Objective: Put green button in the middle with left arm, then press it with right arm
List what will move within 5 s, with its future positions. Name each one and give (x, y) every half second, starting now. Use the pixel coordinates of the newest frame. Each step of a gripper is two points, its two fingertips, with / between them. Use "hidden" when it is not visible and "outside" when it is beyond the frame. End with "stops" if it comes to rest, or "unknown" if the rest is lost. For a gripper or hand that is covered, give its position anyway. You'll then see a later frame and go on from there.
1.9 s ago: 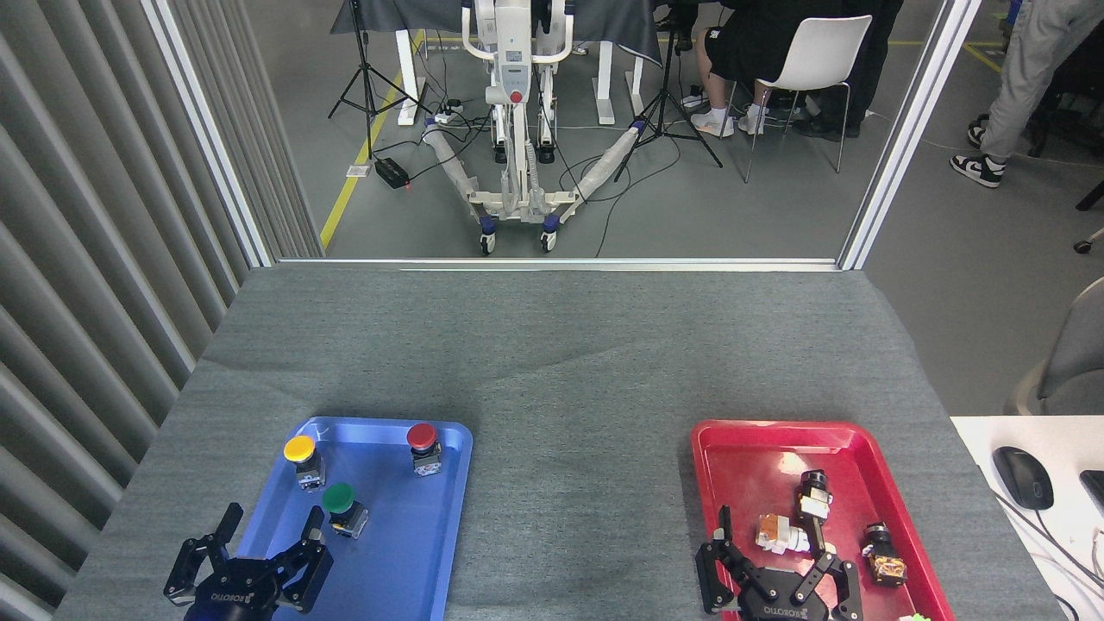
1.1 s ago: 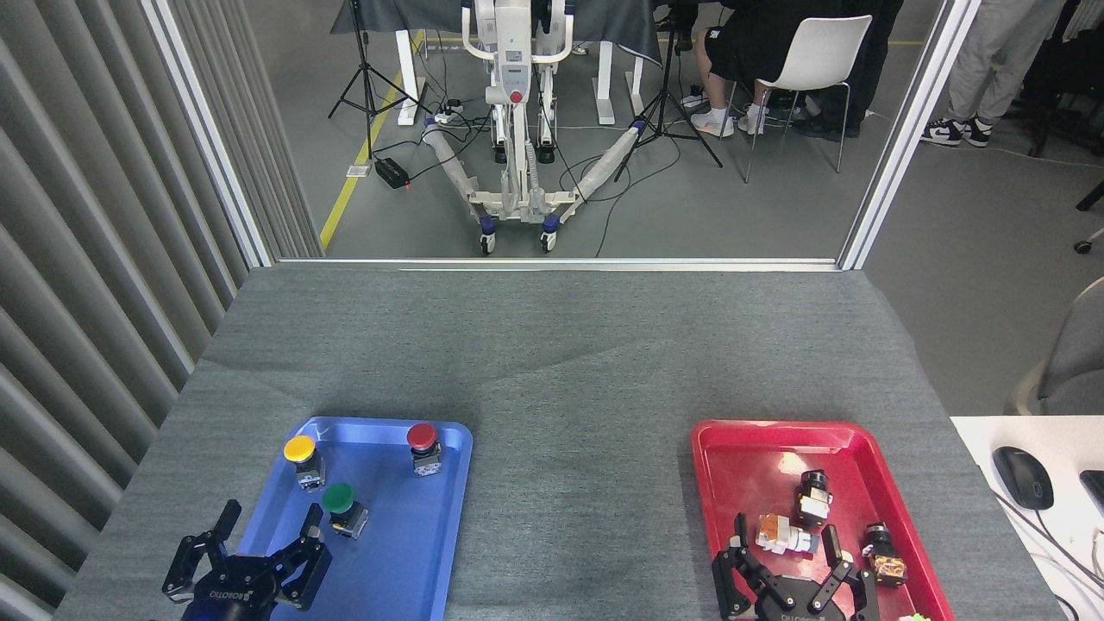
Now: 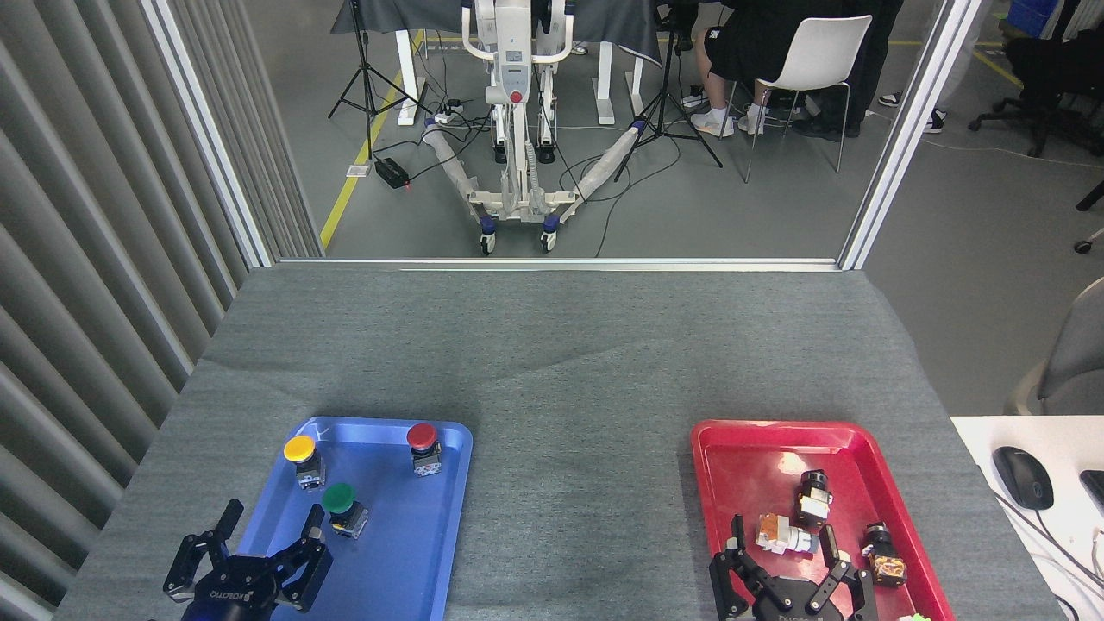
green push button: (345, 511) (345, 511) (345, 511) (345, 511) (345, 511) (345, 511) (339, 505) (377, 469) (532, 488) (602, 519) (600, 528)
robot's left gripper: (239, 495)/(314, 499) (239, 497)/(314, 501) (259, 508)/(330, 515) (292, 513)/(355, 522) (304, 501)/(364, 512) (324, 494)/(363, 501) (346, 496)/(348, 496) (375, 448)/(375, 448) (549, 475)/(549, 475) (610, 508)/(611, 509) (607, 515)/(613, 521)

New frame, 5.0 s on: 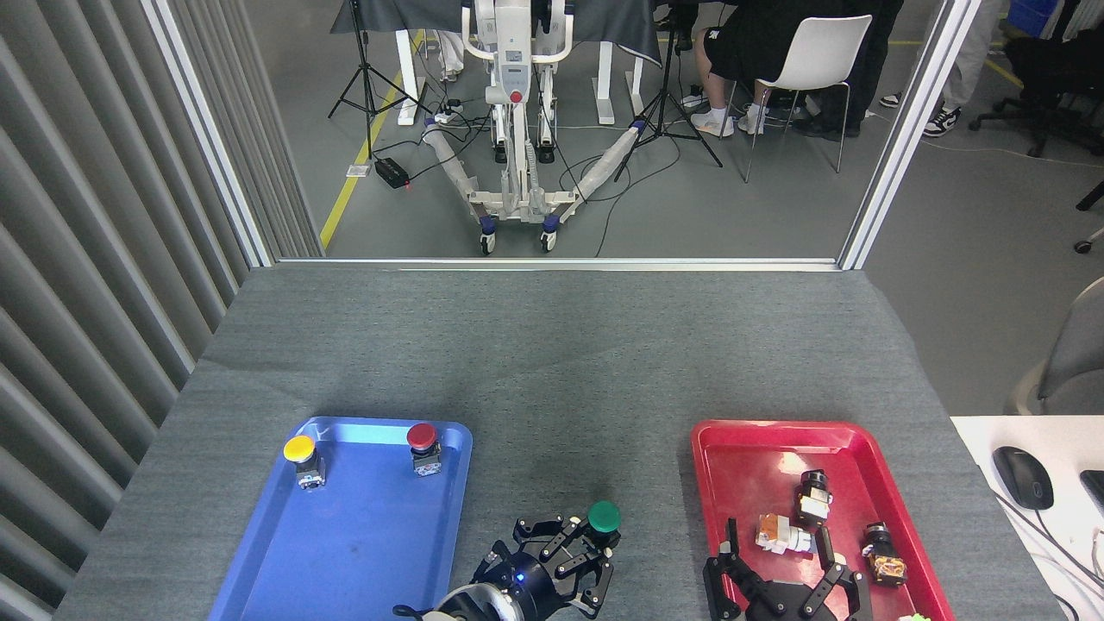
robot's left gripper: (607, 515)/(613, 521) (575, 502)/(626, 547) (575, 492)/(628, 538) (377, 462)/(449, 477) (246, 512)/(323, 513) stops
robot's right gripper: (817, 526)/(734, 520) (814, 527)/(731, 520) (812, 528)/(730, 521) (800, 526)/(719, 518) (786, 517)/(706, 510) (682, 494)/(670, 494) (609, 498)/(609, 498) (596, 515)/(596, 515) (625, 495)/(593, 499) (723, 499)/(645, 497) (783, 528)/(703, 524)

